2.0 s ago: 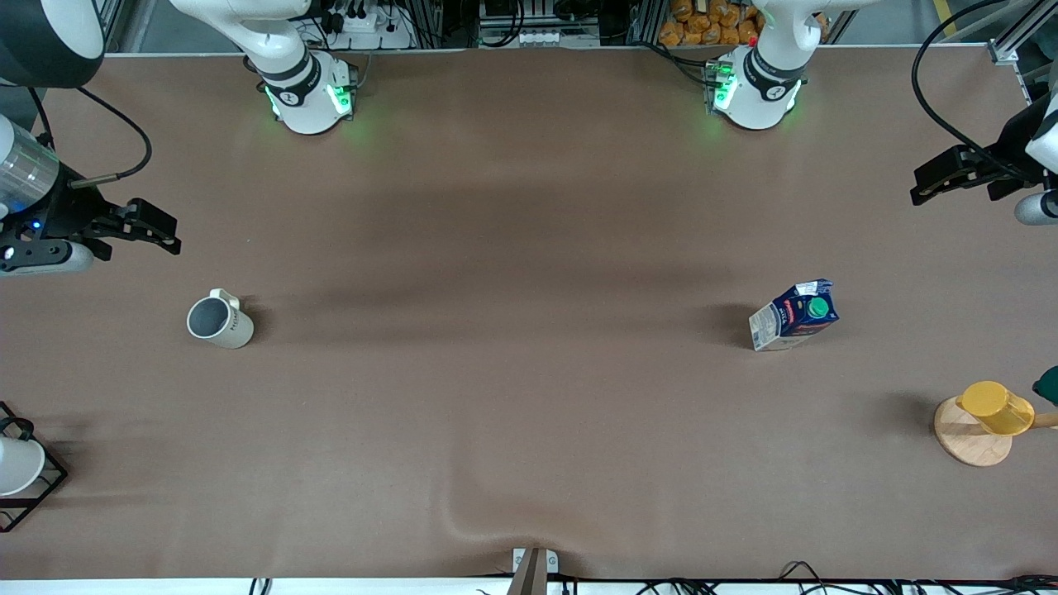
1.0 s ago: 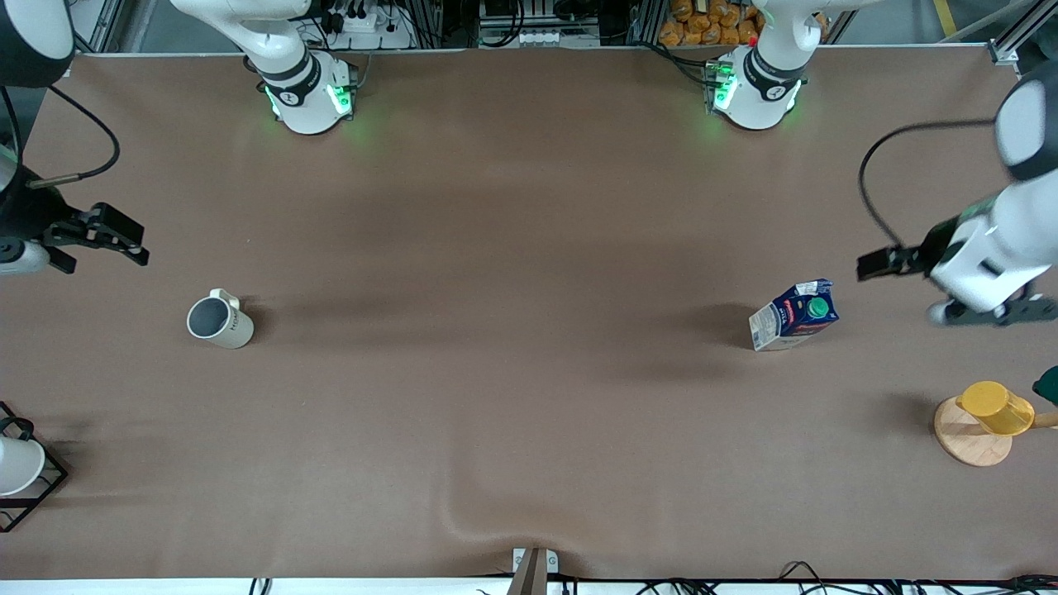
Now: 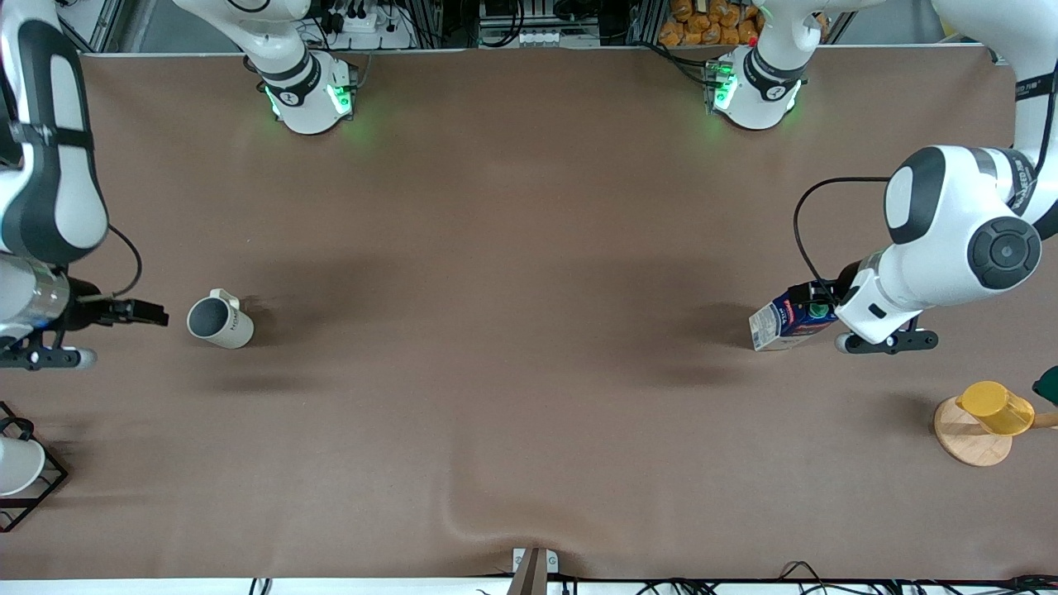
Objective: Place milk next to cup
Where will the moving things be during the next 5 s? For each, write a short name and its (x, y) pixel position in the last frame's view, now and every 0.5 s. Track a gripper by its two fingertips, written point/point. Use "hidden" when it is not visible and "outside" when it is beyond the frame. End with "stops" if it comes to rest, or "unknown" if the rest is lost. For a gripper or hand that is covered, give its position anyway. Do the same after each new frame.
grey-white mug: (220, 319) (220, 319) (225, 315) (234, 310) (240, 308) (245, 306) (356, 298) (496, 299) (536, 307) (545, 312) (544, 314)
robot's left gripper: (795, 300)/(847, 296) (792, 307)/(841, 303) (791, 307)/(840, 303) (791, 307)/(837, 303) (793, 307)/(834, 303) (795, 307)/(831, 304) (801, 306)/(822, 304) (809, 310)/(830, 308) (825, 288)/(849, 287) (787, 270)/(810, 271) (747, 252)/(770, 253)
robot's right gripper: (112, 321)/(163, 321) (112, 351)/(149, 348) (161, 338)/(195, 334) (171, 323)/(203, 318) (193, 318)/(220, 312) (214, 310)/(216, 310) (325, 295)/(328, 295) (474, 287)/(476, 288) (528, 290)/(530, 292) (527, 301)/(530, 303) (503, 284)/(533, 305)

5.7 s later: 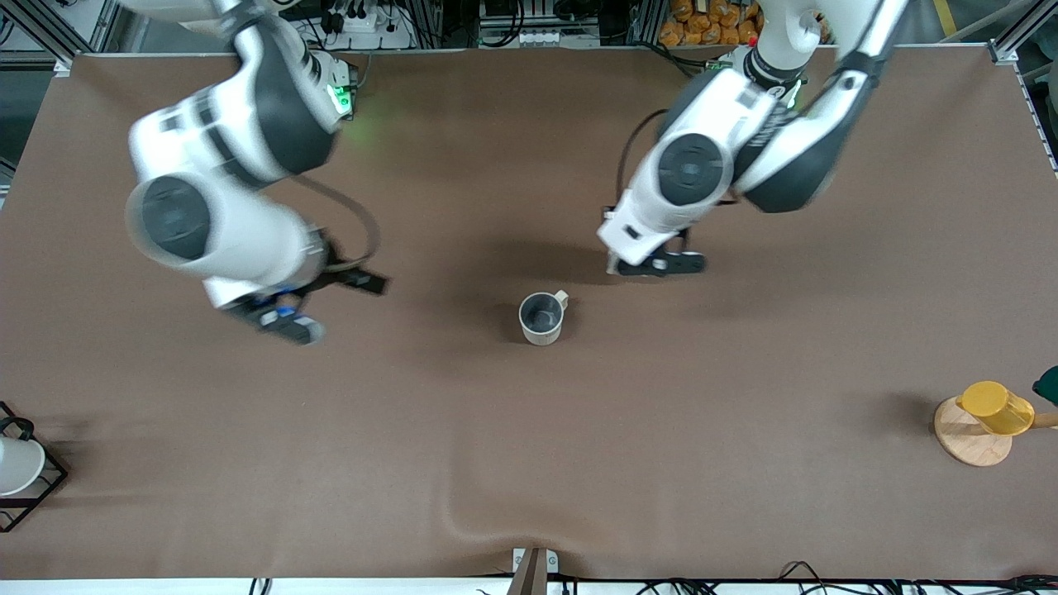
blue and white milk carton: hidden (572, 242) (559, 254) (550, 260) stops
robot's left gripper: (627, 225)/(649, 223) (559, 216)/(579, 214) (544, 233)/(564, 231) (542, 240)/(562, 239) (534, 250)/(559, 248) (519, 245)/(569, 242) (614, 213)/(676, 201) (774, 194)/(842, 177) (883, 186)/(958, 175) (895, 172)/(970, 161) (886, 164)/(961, 156)
robot's right gripper: (325, 263)/(376, 283) (201, 304)/(252, 308) (148, 312)/(200, 312) (110, 299)/(164, 294) (104, 277)/(161, 272) (73, 255)/(137, 252) (64, 248)/(129, 245) stops

